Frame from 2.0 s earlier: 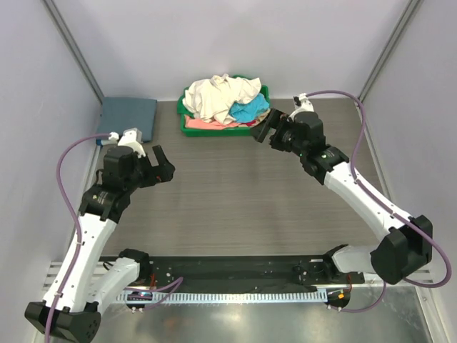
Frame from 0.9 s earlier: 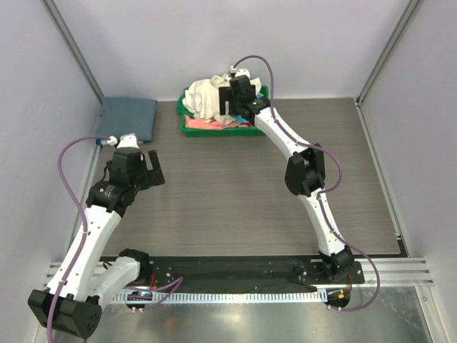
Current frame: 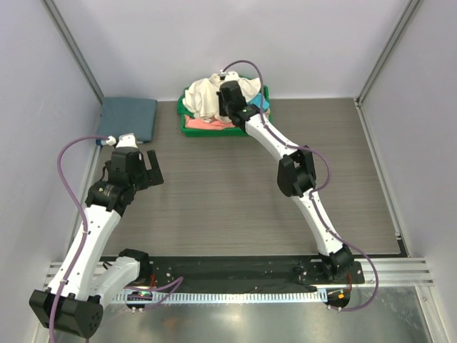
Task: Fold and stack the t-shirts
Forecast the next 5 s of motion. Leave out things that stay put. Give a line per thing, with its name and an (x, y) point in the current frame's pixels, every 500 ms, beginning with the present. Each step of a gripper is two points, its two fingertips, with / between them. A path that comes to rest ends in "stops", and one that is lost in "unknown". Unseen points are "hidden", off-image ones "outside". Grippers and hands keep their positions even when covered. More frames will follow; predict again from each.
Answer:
cream t-shirt: (220, 96) (205, 102) (225, 147) (226, 165) (226, 170) (231, 205) (232, 221) (232, 232) stops
green plastic bin: (224, 112) (224, 112) (224, 112) (224, 112) (224, 112) (224, 112) (224, 112) (224, 112) (226, 112) (269, 112) (314, 116)
green t-shirt: (218, 99) (220, 109) (224, 99) (224, 100) (224, 101) (224, 109) (224, 109) (224, 109) (225, 109) (267, 109) (307, 112)
salmon pink garment: (211, 122) (211, 122) (211, 122) (211, 122) (211, 122) (211, 122) (211, 122) (211, 122) (212, 122) (254, 122) (299, 126)
turquoise garment: (249, 109) hidden (249, 109) (249, 109) (249, 109) (249, 109) (249, 109) (249, 109) (251, 108) (294, 107) (338, 108)
tan garment: (262, 119) hidden (262, 119) (262, 119) (262, 119) (262, 119) (262, 119) (262, 119) (263, 119) (307, 118) (352, 117)
robot's left gripper: (131, 180)/(158, 174) (132, 181)/(159, 174) (132, 181)/(158, 175) (132, 181)/(159, 175) (132, 181)/(159, 175) (132, 181)/(159, 175) (136, 182)/(163, 176) (138, 182)/(165, 177) (139, 183)/(166, 177) stops
robot's right gripper: (221, 107)/(222, 107) (205, 79)/(206, 78) (257, 161)/(284, 161) (213, 149)/(236, 147) (209, 175)/(222, 173) (221, 237)/(221, 237) (237, 189)/(261, 187) (259, 120)/(276, 126) (269, 123)/(271, 124) (320, 121)/(326, 124) (331, 96)/(348, 107)

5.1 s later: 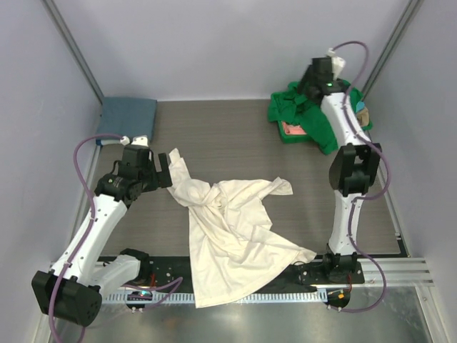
green plastic bin: (323, 116) (328, 116) (335, 116) stops
green t-shirt: (316, 113) (325, 109) (331, 109) stops
salmon pink garment: (308, 127) (308, 127) hidden hidden (320, 126) stops
turquoise garment: (348, 109) (353, 108) (360, 108) stops
tan garment: (362, 117) (367, 117) (373, 117) stops
robot's left gripper: (142, 184)/(169, 179) (142, 184)/(169, 179) (144, 185)/(170, 180) (212, 182)/(236, 188) (257, 178)/(277, 189) (241, 162)/(262, 171) (242, 175)/(252, 179) (225, 164)/(225, 164) (182, 171)/(208, 170) (182, 159)/(203, 154) (189, 173)/(205, 166)
robot's right gripper: (304, 91)/(322, 100) (257, 121)/(274, 125) (264, 123)/(282, 125) (284, 146)/(305, 153) (313, 165)/(334, 178) (305, 174)/(326, 186) (303, 176)/(324, 188) (303, 176)/(323, 187) (290, 184)/(311, 192) (286, 189)/(307, 196) (285, 191)/(307, 198)

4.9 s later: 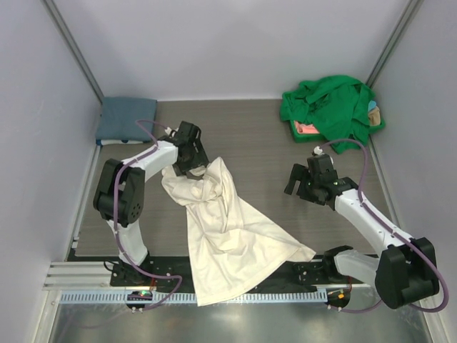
cream t-shirt: (229, 233) (229, 233) (221, 224) (218, 215) (224, 181) (260, 174) (290, 193) (291, 196) (285, 195) (256, 185) (235, 182)
robot's left gripper: (187, 173)/(205, 166) (199, 158)/(199, 158) (169, 133)/(170, 133) (154, 143)/(154, 143) (133, 121)/(133, 121) (70, 125)/(70, 125) (133, 70)/(156, 73) (235, 199)/(254, 207) (244, 228)/(261, 232) (215, 202)/(216, 202) (180, 179)/(199, 179)
robot's right gripper: (286, 191)/(307, 198) (282, 196)/(302, 204) (264, 219)/(279, 222) (261, 201)/(261, 201) (282, 138)/(282, 138) (348, 122)/(348, 122) (296, 105)/(296, 105) (311, 125)/(311, 125) (317, 124)/(317, 124) (315, 127)/(315, 127) (302, 145)/(302, 145)

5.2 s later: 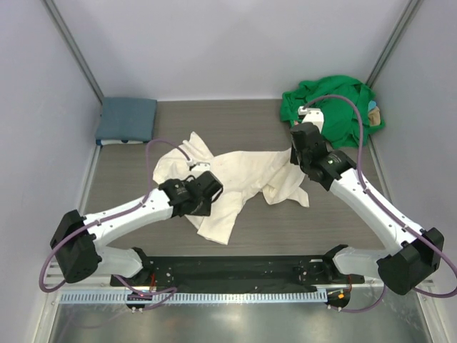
cream t-shirt: (227, 182) (227, 182) (227, 182) (227, 182) (227, 182) (225, 180) (223, 176) (234, 172) (238, 168) (241, 189) (241, 189)
robot's left gripper: (193, 207)/(205, 208) (195, 230)/(206, 229) (198, 232)/(208, 231) (193, 234)/(205, 232) (204, 232)/(204, 232) (192, 193)/(192, 193) (117, 141)/(118, 141) (110, 97)/(111, 97) (152, 52)/(154, 52) (156, 121)/(180, 122) (176, 176)/(196, 171)
robot's right gripper: (299, 150)/(299, 150) (297, 154)/(297, 154) (297, 156)/(297, 156) (296, 157)/(296, 157) (296, 157)/(296, 157) (300, 154)/(300, 154) (326, 151)/(326, 151) (382, 145)/(382, 145) (299, 100)/(300, 100) (283, 132)/(309, 134) (257, 156)/(279, 157)

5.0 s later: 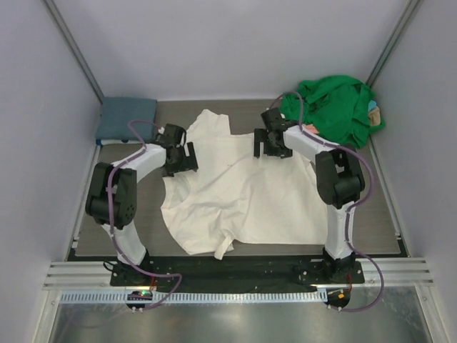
cream t-shirt: (241, 189) (236, 185) (229, 180) (229, 179) (229, 179) (230, 177) stops
robot's left gripper: (175, 175)/(195, 169) (167, 166)/(187, 161) (158, 155)/(180, 152) (173, 216)/(196, 212) (165, 241)/(185, 232) (175, 227)/(176, 227) (151, 220)/(172, 210) (163, 239)/(177, 233) (164, 237)/(177, 233) (161, 230)/(168, 226) (162, 228)/(163, 227)
robot's right gripper: (258, 157)/(280, 157) (232, 149)/(252, 148) (215, 147)/(235, 147) (262, 126)/(284, 129) (265, 138)/(282, 140) (270, 129)/(276, 129) (263, 120)/(283, 121) (261, 117)/(283, 119) (228, 220)/(247, 211) (199, 235)/(215, 224) (192, 229)/(204, 221)

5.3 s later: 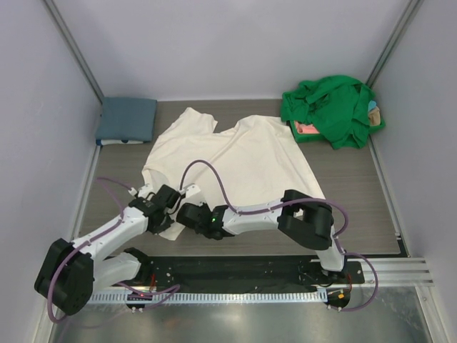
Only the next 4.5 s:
cream t-shirt: (231, 174) (233, 184) (233, 194) (235, 196) (233, 197) (233, 197) (225, 176) (223, 165) stops
robot's left gripper: (162, 227)/(162, 227) (159, 201)/(159, 201) (163, 213)/(173, 208) (177, 217)/(184, 215) (160, 179)/(167, 177) (164, 193)/(173, 191) (156, 164)/(161, 161) (154, 155)/(166, 152) (159, 204)/(173, 198) (183, 235)/(198, 229)
robot's right gripper: (199, 221)/(199, 221) (215, 243)/(216, 243) (221, 241)/(221, 241) (243, 260)/(258, 246) (239, 215)/(261, 207) (248, 177)/(268, 176) (252, 146)/(271, 149) (247, 142)/(267, 145) (268, 166)/(289, 172) (288, 184)/(306, 195)

